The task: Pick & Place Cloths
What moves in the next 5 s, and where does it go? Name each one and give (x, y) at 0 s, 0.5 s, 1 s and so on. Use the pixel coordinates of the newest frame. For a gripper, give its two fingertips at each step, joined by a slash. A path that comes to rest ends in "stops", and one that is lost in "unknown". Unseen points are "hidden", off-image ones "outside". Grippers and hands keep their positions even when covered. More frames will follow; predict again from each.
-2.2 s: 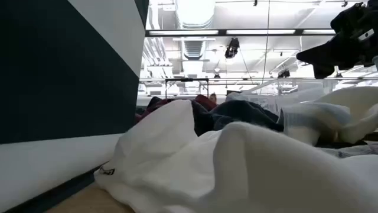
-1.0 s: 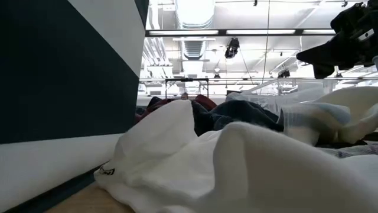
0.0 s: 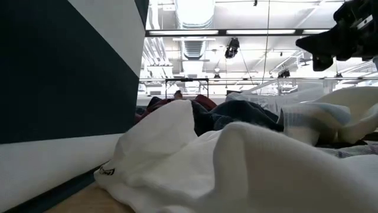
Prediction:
robot's right gripper: (296, 43)/(296, 43) (297, 18)/(297, 18) (290, 37)/(290, 37) (285, 27)/(279, 40) (295, 45)/(288, 67) (297, 83)/(290, 91) (311, 119)/(301, 114) (303, 101)/(299, 98) (309, 106)/(304, 101) (317, 114)/(312, 110) (313, 115)/(313, 115)

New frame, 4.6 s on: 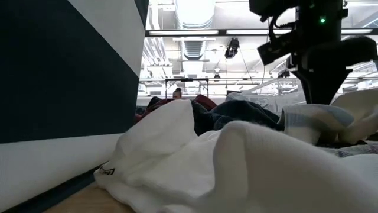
cream sock with light blue stripe: (336, 119) (333, 117) (315, 101) (281, 76) (279, 70) (277, 64) (279, 66) (285, 79) (286, 87) (286, 89) hidden
robot's right gripper: (318, 116)/(314, 112) (312, 114)/(312, 114) (291, 64)/(291, 64) (271, 25)/(271, 25) (273, 8)/(273, 8) (277, 18)/(277, 18) (278, 35)/(278, 35) (280, 51)/(280, 51) (281, 57)/(281, 57) (282, 60)/(282, 59) (277, 64)/(283, 59)

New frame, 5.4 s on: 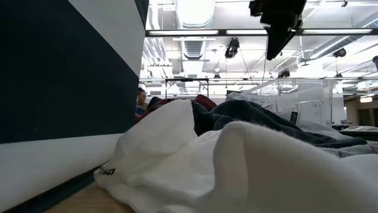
white sock with black logo: (232, 168) (232, 168) (232, 168) (232, 168) (232, 168) (232, 168) (232, 167) (232, 167) (222, 146) (211, 118) (229, 86)
robot's right gripper: (269, 60)/(272, 58) (262, 39)/(260, 44) (268, 51)/(254, 57) (243, 87)/(226, 86) (239, 110)/(221, 109) (242, 127)/(227, 123) (246, 138)/(238, 135) (247, 146)/(246, 146) (224, 106)/(224, 106) (239, 29)/(239, 29) outside

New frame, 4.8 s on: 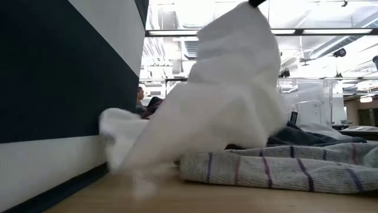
white sock with black logo: (208, 99) (252, 63) (282, 35) (285, 54) (289, 72) (289, 94) (291, 110) (295, 123) stops
robot's right gripper: (252, 6)/(252, 6) outside outside outside (285, 16)/(285, 16) (284, 56)/(284, 56) (282, 71)/(282, 71) (277, 74)/(281, 73) (270, 49)/(268, 54) (285, 40)/(266, 52) (312, 89)/(265, 92)

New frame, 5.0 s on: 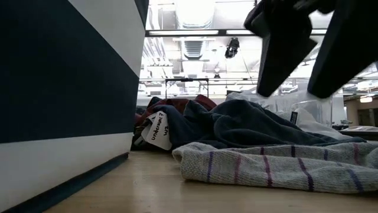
grey sock with purple stripes: (285, 167) (285, 167) (285, 169) (283, 160) (276, 128) (276, 82) (269, 41) (265, 18) (273, 19) (279, 33) (283, 57)
robot's right gripper: (311, 96)/(264, 97) (316, 154)/(270, 138) (306, 175)/(275, 157) (292, 170)/(285, 166) (283, 121)/(282, 120) (276, 69)/(276, 69) (273, 38)/(273, 38) outside (277, 4)/(277, 4) (289, 36)/(289, 36) (289, 57)/(289, 56)

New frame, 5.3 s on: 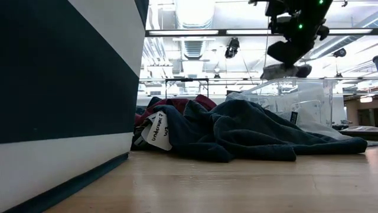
dark blue-grey cloth: (263, 134) (263, 134) (263, 134) (263, 134) (263, 134) (264, 136) (264, 137) (259, 132) (271, 99) (297, 50) (324, 1)
robot's right gripper: (287, 68)/(287, 67) (286, 71)/(289, 69) (272, 69)/(281, 64) (255, 55)/(261, 56) (245, 57)/(245, 61) (246, 111)/(244, 109) (243, 132)/(243, 131) (232, 107)/(232, 107) (240, 44)/(240, 44) outside outside

